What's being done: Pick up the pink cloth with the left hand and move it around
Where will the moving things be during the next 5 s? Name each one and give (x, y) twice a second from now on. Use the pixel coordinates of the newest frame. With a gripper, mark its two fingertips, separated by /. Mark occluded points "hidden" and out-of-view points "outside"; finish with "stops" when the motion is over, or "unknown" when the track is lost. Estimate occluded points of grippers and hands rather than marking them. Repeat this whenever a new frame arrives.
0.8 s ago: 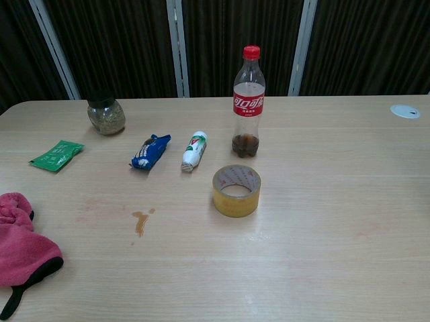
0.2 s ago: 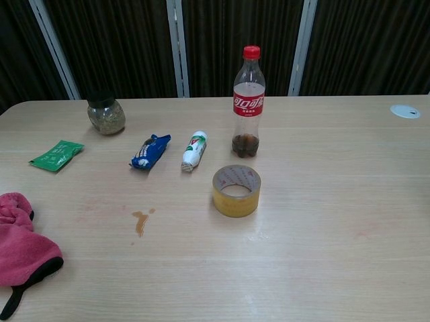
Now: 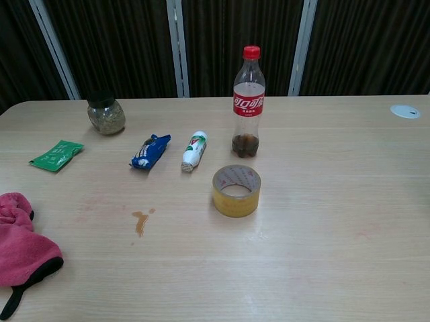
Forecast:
pink cloth with black trim: (19, 248) (19, 248) (19, 248) (19, 248) (20, 247) (25, 243) (40, 227) (84, 213) (125, 232) (156, 250) (147, 232)
left gripper: outside outside outside outside outside (15, 197)/(0, 222) (29, 184)/(17, 207) (85, 169)/(71, 193) (130, 198)/(119, 221) (166, 220)/(157, 242) (155, 203)/(147, 223)

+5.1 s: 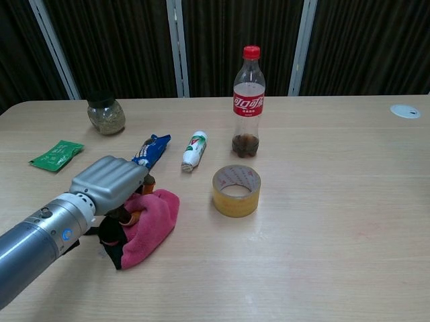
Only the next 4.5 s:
pink cloth with black trim: (140, 225) (99, 207) (141, 213) (170, 232) (138, 219) (55, 172) (26, 176) (30, 202) (31, 208) (31, 208)
left gripper: (146, 197)/(139, 216) (104, 178)/(98, 197) (156, 185)/(148, 203) (184, 203)/(176, 222) (137, 182)/(126, 203) (40, 129)/(28, 150) (3, 124)/(1, 146) (8, 124)/(0, 156) outside outside

